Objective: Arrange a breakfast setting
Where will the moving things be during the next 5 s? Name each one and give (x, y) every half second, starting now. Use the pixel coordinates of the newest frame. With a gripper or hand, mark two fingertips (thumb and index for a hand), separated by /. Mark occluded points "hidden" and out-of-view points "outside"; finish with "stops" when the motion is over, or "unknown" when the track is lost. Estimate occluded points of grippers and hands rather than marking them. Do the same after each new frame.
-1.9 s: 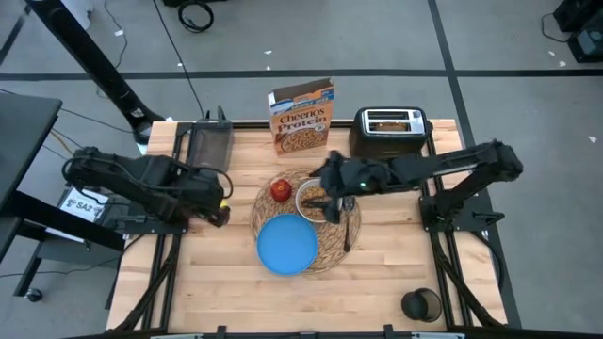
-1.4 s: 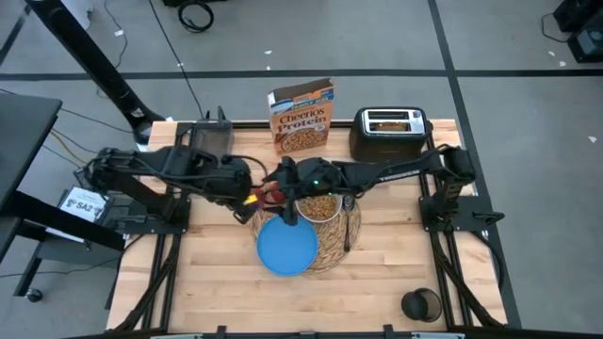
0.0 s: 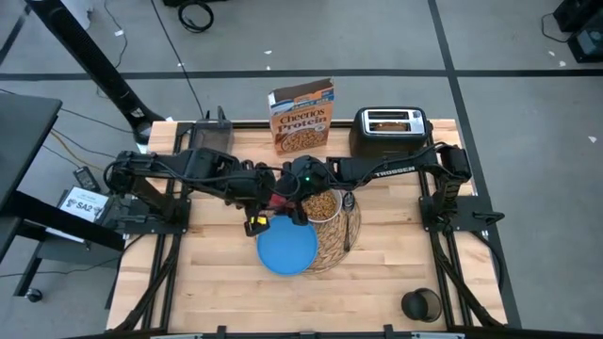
red translucent cup of milk: (280, 199) (269, 186) (329, 171) (358, 170) (369, 167) (364, 166) (360, 163) stops
robot's left gripper: (268, 203)/(269, 204) (260, 195)/(263, 202) (255, 156)/(259, 170) (272, 140)/(281, 152) (287, 146)/(296, 157) (290, 148)/(299, 159) (288, 156)/(297, 168) (288, 157)/(296, 169) (285, 157)/(294, 169) (285, 158)/(294, 170) (285, 164)/(294, 176)
robot's right gripper: (273, 214)/(270, 193) (277, 208)/(275, 187) (326, 195)/(331, 175) (351, 185)/(361, 169) (354, 180)/(365, 166) (350, 180)/(361, 167) (346, 177)/(358, 166) (343, 183)/(355, 170) (349, 185)/(361, 172) stops

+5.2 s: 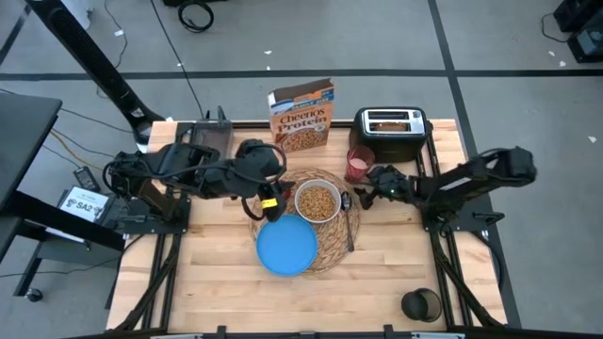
hand on the right: outside outside outside (456, 335)/(469, 325) (449, 327)/(456, 312) (449, 331)/(457, 317) (446, 333)/(454, 321) (443, 336)/(451, 327) (440, 336)/(448, 328) (438, 336)/(445, 327) (435, 335)/(442, 325)
robot's left gripper: (287, 170)/(294, 183) (287, 178)/(291, 188) (283, 178)/(285, 189) (278, 196)/(279, 208) (264, 181)/(266, 192) (236, 149)/(239, 160) (222, 136)/(225, 147) (221, 133)/(224, 144) (219, 123)/(223, 134) (212, 120)/(216, 130) (209, 119)/(214, 129)
robot's right gripper: (352, 187)/(364, 175) (376, 202)/(387, 188) (379, 147)/(394, 133) (381, 131)/(392, 116) (389, 127)/(390, 115) (389, 131)/(388, 121) (387, 132)/(387, 124) (387, 136)/(386, 130) stops

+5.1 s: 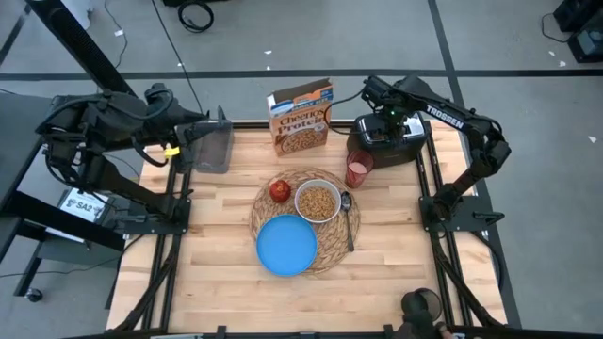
slice of toast: (388, 134) (388, 134) (393, 128) (384, 126) (347, 157) (311, 221) (280, 282) (281, 271) (283, 247) stops
robot's left gripper: (209, 119)/(214, 129) (209, 118)/(214, 129) (206, 116)/(210, 126) (209, 108)/(214, 118) (206, 104)/(212, 112) (204, 114)/(210, 123) (201, 117)/(206, 126) (203, 123)/(208, 131) (203, 124)/(208, 133) (204, 129)/(208, 138) (206, 138)/(209, 147)
robot's right gripper: (386, 137)/(384, 131) (386, 134)/(385, 133) (391, 129)/(390, 128) (395, 118)/(395, 117) (353, 152)/(352, 151) (307, 222)/(307, 221) (290, 277)/(289, 275) (290, 261)/(289, 260) (289, 249)/(288, 249) (288, 252)/(285, 247) (300, 247)/(297, 239)

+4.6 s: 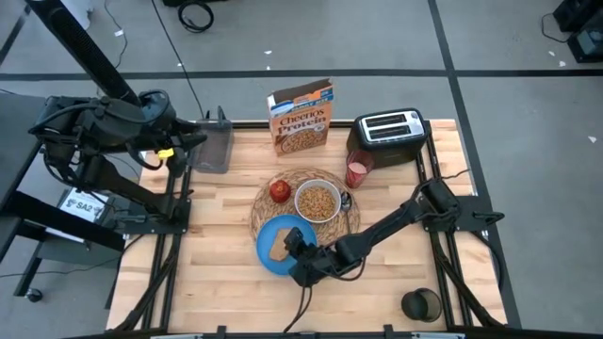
robot's left gripper: (204, 129)/(208, 138) (208, 139)/(211, 148) (263, 147)/(264, 155) (254, 134)/(255, 135) (255, 149)/(256, 151) (239, 170)/(239, 173) (238, 185)/(238, 188) (240, 189)/(240, 192) (240, 191)/(240, 194) (237, 191)/(237, 193) (235, 197)/(235, 200)
robot's right gripper: (289, 253)/(285, 247) (302, 241)/(300, 232) (337, 177)/(337, 174) (397, 157)/(397, 155) (398, 160)/(398, 158) (391, 186)/(391, 184) (378, 190)/(378, 188) (373, 194)/(373, 191) stops

